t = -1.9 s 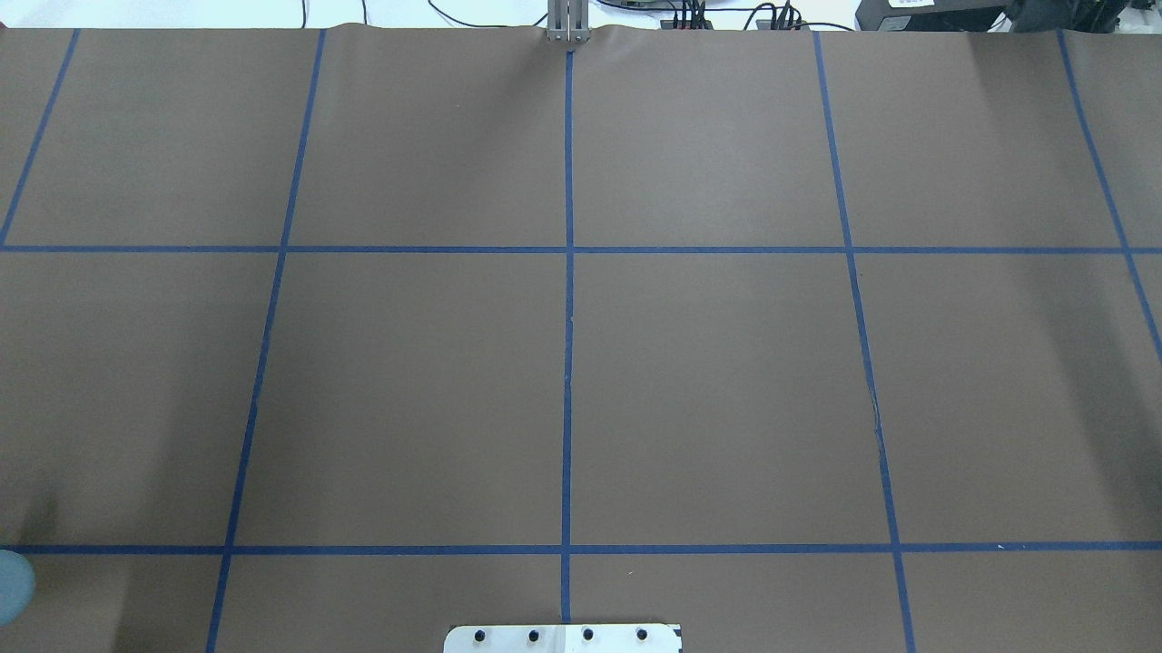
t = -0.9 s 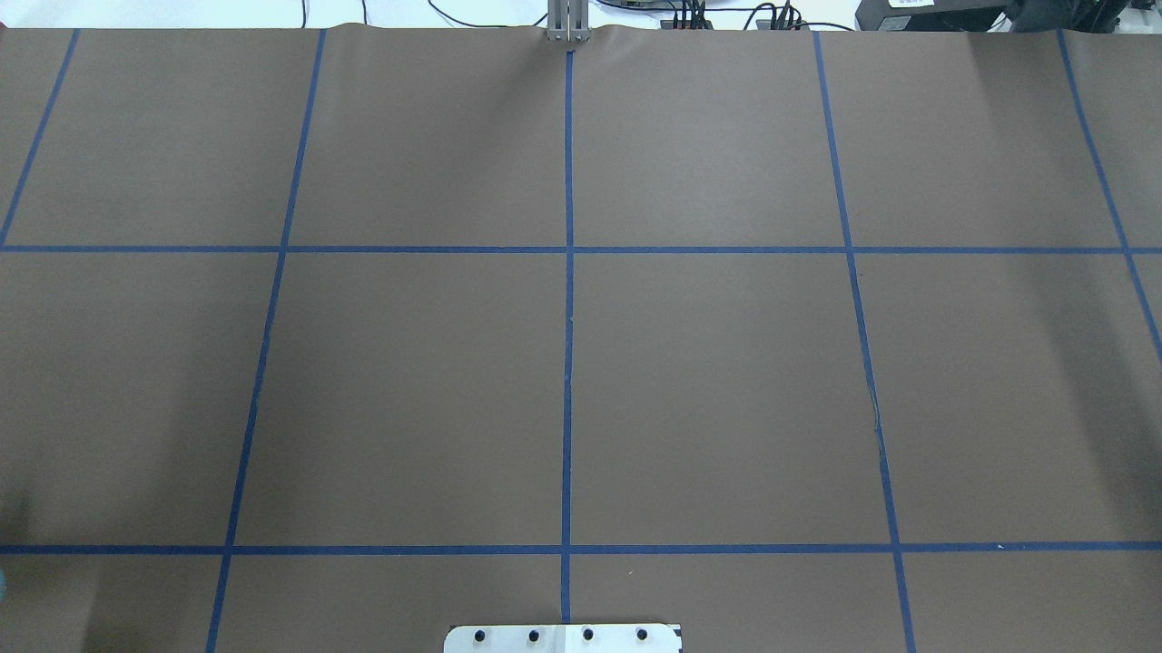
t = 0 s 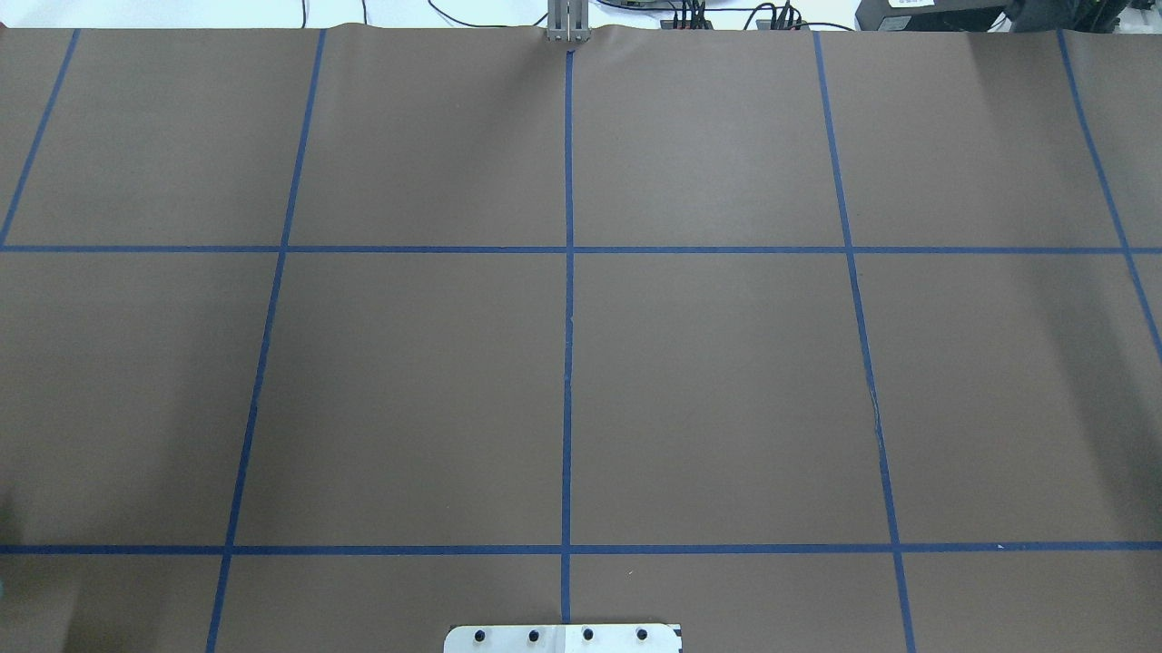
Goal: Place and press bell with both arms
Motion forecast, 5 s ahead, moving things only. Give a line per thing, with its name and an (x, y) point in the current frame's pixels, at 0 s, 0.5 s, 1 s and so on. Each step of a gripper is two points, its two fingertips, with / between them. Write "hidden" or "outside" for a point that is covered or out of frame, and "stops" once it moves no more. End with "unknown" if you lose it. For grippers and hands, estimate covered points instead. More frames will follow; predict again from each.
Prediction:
light blue bell: hidden hidden hidden hidden hidden hidden (316, 125) (392, 150) (486, 181) (572, 209) (572, 219)
robot's left gripper: outside outside outside outside outside (63, 132)/(118, 123) (270, 106)/(319, 104) (464, 156)/(509, 162) (538, 163)/(581, 169) (562, 199)/(603, 207) (563, 208)/(604, 215)

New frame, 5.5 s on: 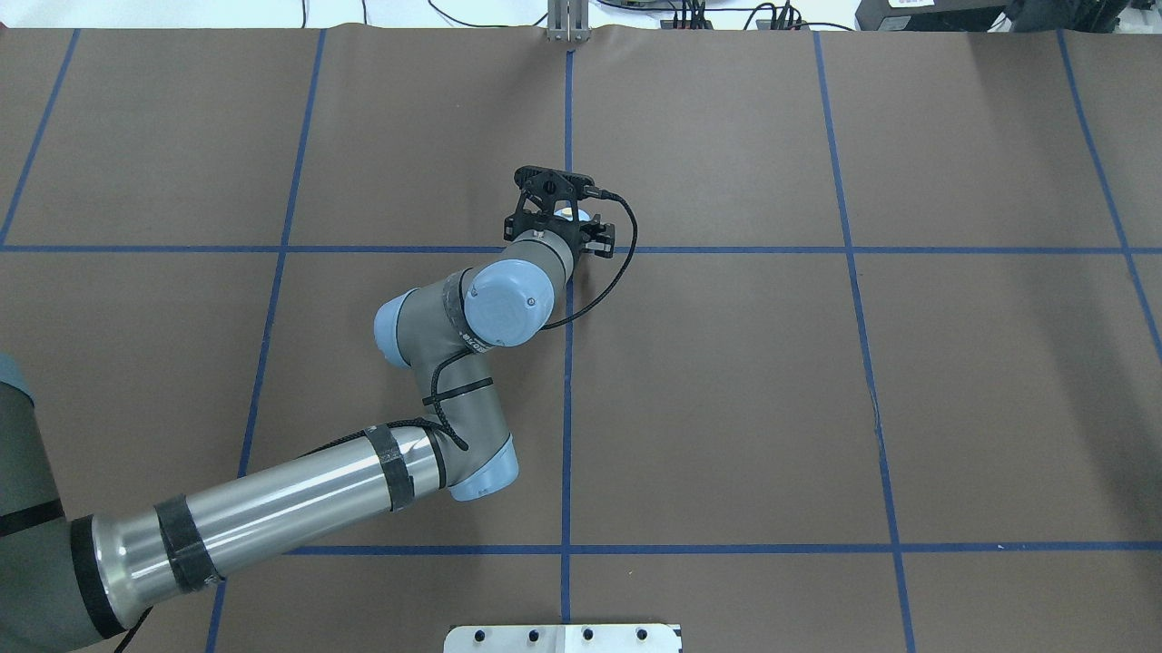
light blue bell: (572, 229) (572, 238) (572, 243) (572, 244) (565, 260) stops
robot's left gripper: (555, 212)/(595, 220) (558, 216)/(599, 224) (557, 220)/(598, 227) (550, 219)/(603, 229) (553, 201)/(615, 212) (508, 131)/(572, 143) (389, 105)/(452, 120) (200, 102)/(264, 123) (23, 105)/(99, 139) outside outside
robot's right gripper: outside outside outside outside outside outside (1024, 164)/(1092, 164) (830, 145)/(900, 154) (724, 174)/(795, 188) (618, 191)/(680, 208) (580, 204)/(591, 207)

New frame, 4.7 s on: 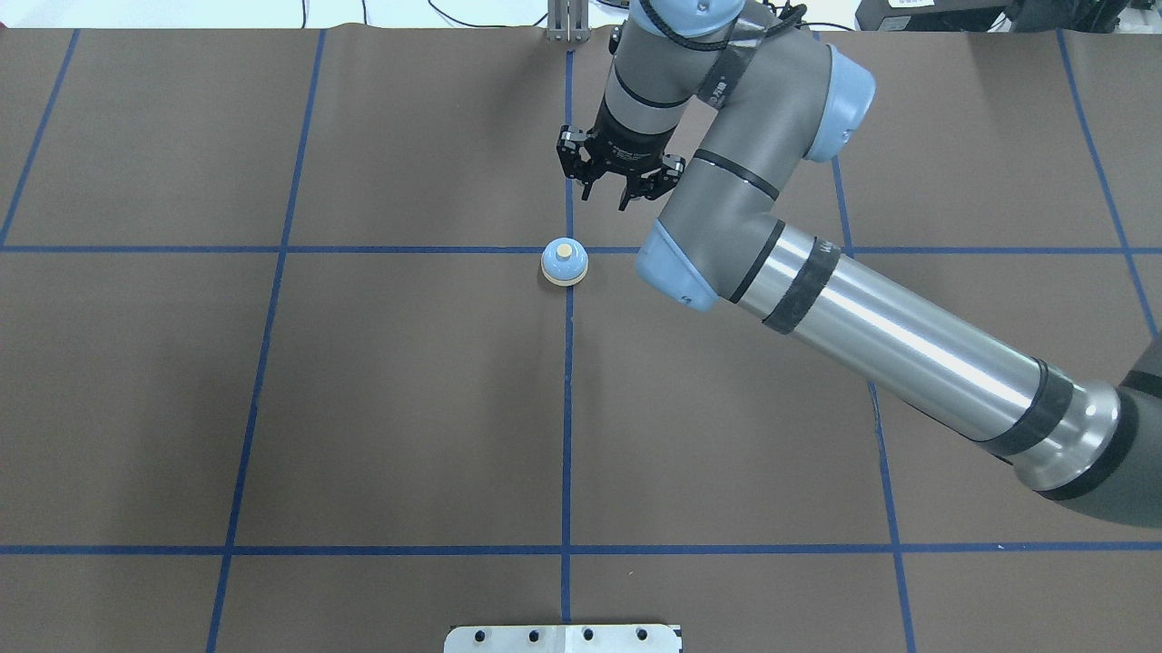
robot's right gripper: (588, 194)/(628, 204) (572, 214)/(572, 214) (566, 231)/(566, 231) (565, 244)/(565, 244) (565, 253)/(565, 253) (564, 255)/(564, 255) (548, 222)/(549, 222) (608, 177)/(657, 183) (793, 168)/(866, 161) (1004, 200)/(1075, 188) outside

